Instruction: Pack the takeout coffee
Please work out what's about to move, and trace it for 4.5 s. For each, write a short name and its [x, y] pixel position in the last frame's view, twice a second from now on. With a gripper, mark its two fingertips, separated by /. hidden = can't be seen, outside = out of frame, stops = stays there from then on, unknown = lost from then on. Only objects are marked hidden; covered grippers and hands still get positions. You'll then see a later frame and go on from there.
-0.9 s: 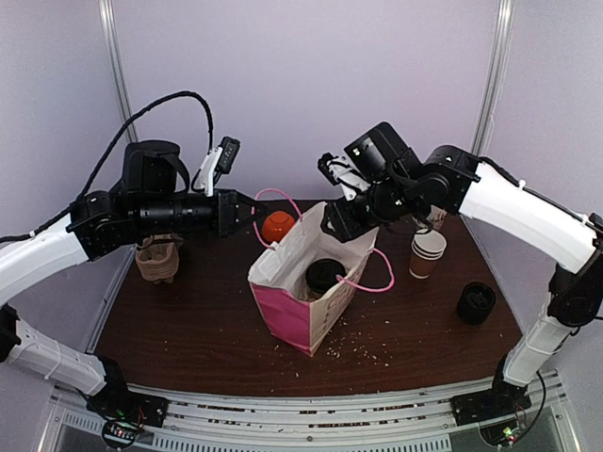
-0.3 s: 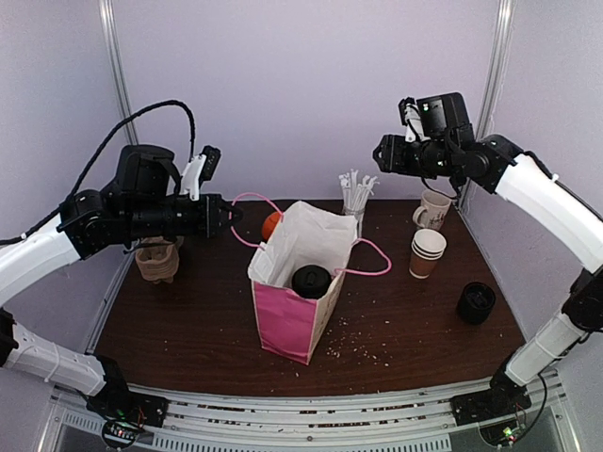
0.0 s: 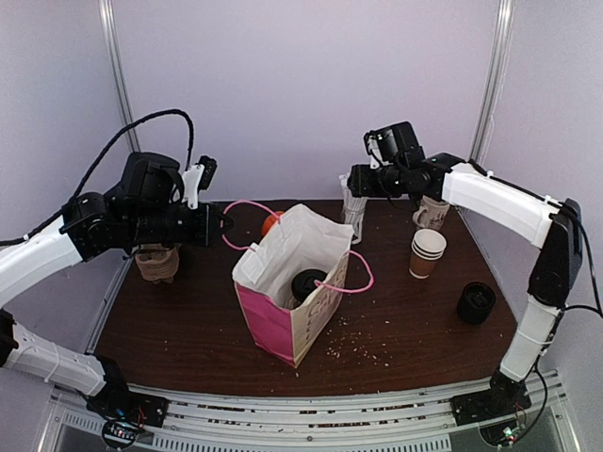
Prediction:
white wrapped straw: [354, 206] [354, 206] [354, 206] [355, 201] [375, 137] [345, 146] [308, 241] hidden hidden hidden
robot's left gripper: [231, 224]/[231, 224] [226, 227]/[226, 227] [225, 231]/[225, 231] [225, 231]/[225, 231] [227, 231]/[227, 231] [234, 232]/[234, 232] [238, 230]/[238, 230] [239, 230]/[239, 230] [206, 222]/[238, 222] [147, 209]/[182, 205]
robot's right gripper: [350, 182]/[372, 183] [338, 173]/[353, 171] [345, 178]/[348, 177] [354, 165]/[354, 165] [392, 106]/[392, 106] [383, 101]/[383, 101] [327, 197]/[327, 197] [287, 261]/[298, 255] [327, 203]/[359, 195] [423, 203]/[457, 215]

